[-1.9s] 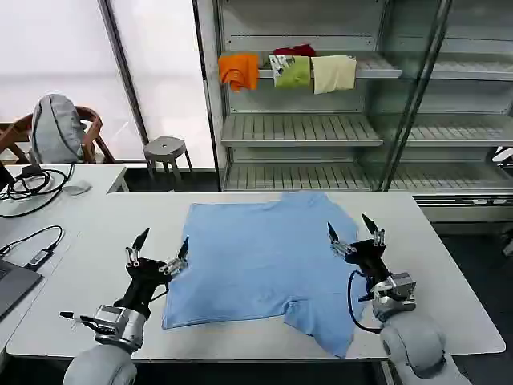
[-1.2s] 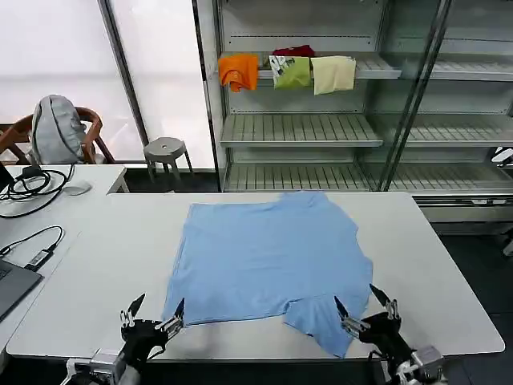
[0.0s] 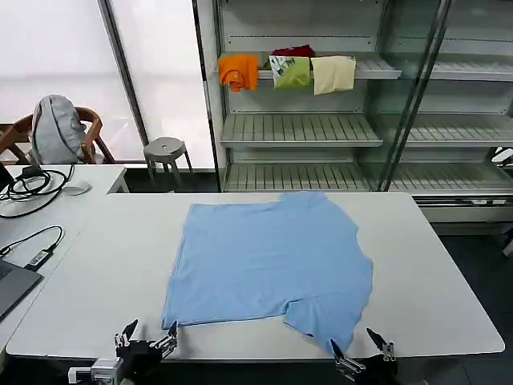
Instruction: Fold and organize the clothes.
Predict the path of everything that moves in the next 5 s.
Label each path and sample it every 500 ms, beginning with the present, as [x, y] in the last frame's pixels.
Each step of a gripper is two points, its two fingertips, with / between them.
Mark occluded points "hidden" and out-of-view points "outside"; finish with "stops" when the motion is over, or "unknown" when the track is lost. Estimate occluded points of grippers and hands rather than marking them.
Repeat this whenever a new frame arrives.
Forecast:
light blue T-shirt: [275, 265] [275, 265] [274, 265] [274, 262] [274, 259] [272, 249] [270, 241] stops
robot's left gripper: [141, 318]/[174, 319] [156, 319]/[157, 319] [162, 321]/[163, 321] [167, 309]/[167, 309] [176, 278]/[176, 278] [180, 256]/[181, 256] [176, 250]/[177, 250] [175, 250]/[175, 250] [177, 249]/[178, 249] [161, 247]/[186, 249] [151, 246]/[177, 249]
robot's right gripper: [332, 338]/[362, 329] [342, 337]/[342, 337] [334, 341]/[334, 341] [336, 318]/[336, 318] [339, 282]/[339, 282] [334, 255]/[334, 255] [334, 244]/[334, 244] [335, 241]/[335, 241] [334, 240]/[334, 240] [321, 238]/[346, 231] [335, 238]/[361, 231]

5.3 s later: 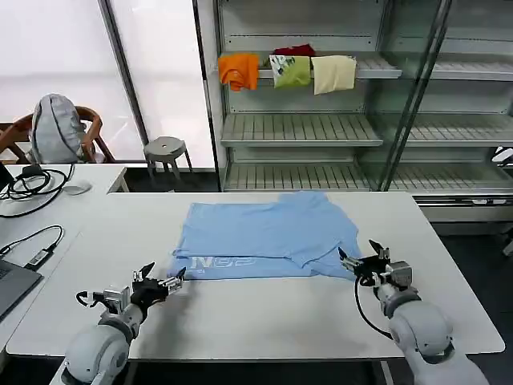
light blue T-shirt: [269, 239] [269, 239] [268, 241] [267, 246] [265, 261] [263, 276] [261, 288] [260, 288] [259, 288] stops
robot's left gripper: [157, 261]/[183, 264] [169, 272]/[170, 272] [171, 274]/[171, 274] [170, 284]/[170, 284] [162, 314]/[163, 314] [137, 336]/[169, 340] [119, 307]/[154, 312] [128, 255]/[160, 260] [142, 239]/[169, 242] [152, 240]/[177, 243] [154, 237]/[178, 240]
robot's right gripper: [343, 251]/[369, 244] [356, 267]/[356, 267] [354, 273]/[354, 273] [358, 283]/[358, 283] [364, 310]/[364, 310] [348, 327]/[377, 315] [344, 295]/[375, 284] [321, 242]/[348, 235] [304, 213]/[329, 209] [303, 210]/[325, 208] [299, 215]/[321, 212]

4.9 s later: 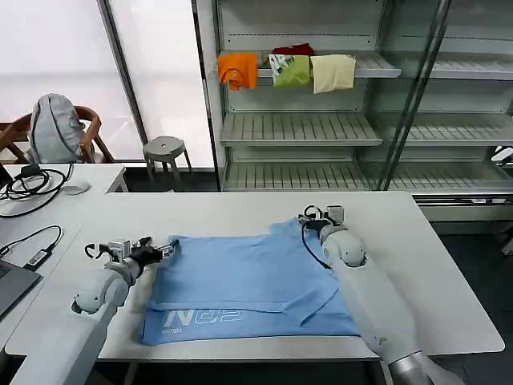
light blue T-shirt: [256, 287] [256, 286] [254, 284] [250, 282] [248, 282] [248, 284] [248, 290] [248, 294] stops
robot's left gripper: [153, 237]/[176, 240] [154, 235]/[177, 238] [169, 238]/[169, 238] [170, 240]/[171, 240] [166, 238]/[167, 238] [163, 235]/[164, 235] [164, 251]/[164, 251] [166, 264]/[166, 264] [164, 271]/[165, 271] [156, 272]/[157, 272] [143, 276]/[170, 280]
robot's right gripper: [301, 214]/[323, 212] [299, 215]/[320, 213] [307, 215]/[307, 215] [305, 216]/[305, 216] [308, 213]/[308, 213] [315, 216]/[315, 216] [321, 235]/[321, 235] [327, 249]/[327, 249] [330, 251]/[330, 251] [330, 252]/[330, 252] [316, 255]/[342, 250]

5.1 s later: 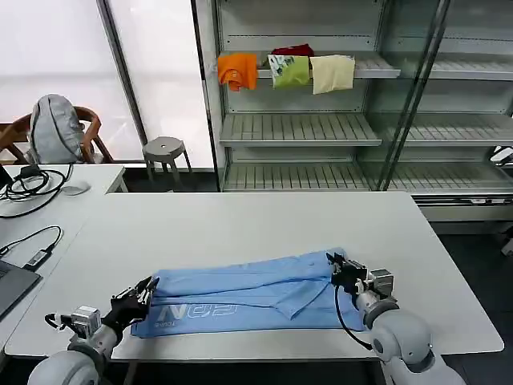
light blue T-shirt: [251, 297] [251, 297] [251, 297] [251, 297] [250, 296] [250, 296] [230, 295] [198, 294] [167, 293] [188, 292] [204, 292]
robot's left gripper: [141, 275]/[168, 279] [134, 270]/[164, 273] [131, 280]/[162, 277] [137, 288]/[167, 284] [152, 290]/[156, 290] [158, 295]/[159, 294] [149, 294]/[150, 294] [83, 277]/[84, 277] [82, 250]/[82, 250] [168, 263]/[168, 263] [201, 259]/[201, 260]
robot's right gripper: [317, 256]/[343, 250] [324, 254]/[351, 247] [328, 261]/[356, 253] [329, 264]/[358, 256] [328, 267]/[357, 259] [327, 270]/[355, 261] [324, 269]/[353, 261] [326, 262]/[355, 254] [330, 263]/[359, 255] stops

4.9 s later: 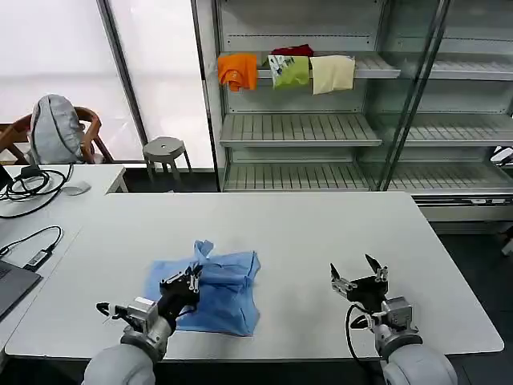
light blue T-shirt: [204, 292] [204, 293] [204, 294] [204, 294] [204, 294] [205, 294] [203, 293] [198, 290] [107, 282] [61, 274] [112, 285]
robot's left gripper: [200, 262]/[200, 263] [212, 256]/[213, 256] [211, 255]/[240, 263] [179, 242]/[210, 249] [138, 272]/[169, 272] [138, 280]/[168, 278] [162, 288]/[162, 288] [161, 290]/[161, 290] [119, 272]/[119, 272] [11, 222]/[11, 223] [120, 255]/[120, 255]

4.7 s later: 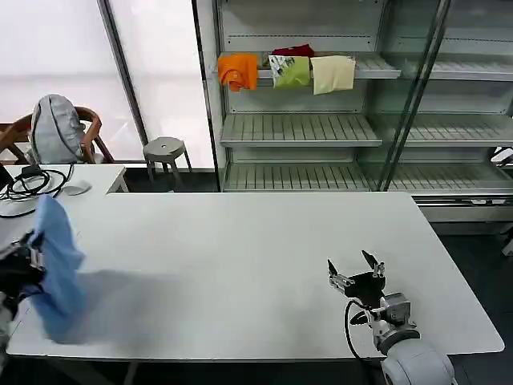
light blue T-shirt: [54, 270] [150, 294] [181, 289] [213, 284] [236, 282] [240, 282] [240, 282] [240, 282] [240, 282] [245, 284] [248, 285]
robot's left gripper: [26, 223]/[26, 223] [177, 268]/[177, 268] [229, 263]/[230, 263] [249, 258]/[251, 259] [265, 250]/[293, 257] [278, 238]/[307, 242] [206, 228]/[235, 233] [124, 229]/[156, 232] [106, 228]/[141, 231] stops
robot's right gripper: [330, 258]/[359, 250] [334, 257]/[363, 249] [338, 252]/[368, 243] [357, 230]/[388, 221] [364, 224]/[394, 216] [364, 220]/[395, 212] [339, 233]/[368, 224] [286, 272]/[310, 257] [283, 296]/[306, 279] [294, 299]/[318, 283] [298, 288]/[324, 273]

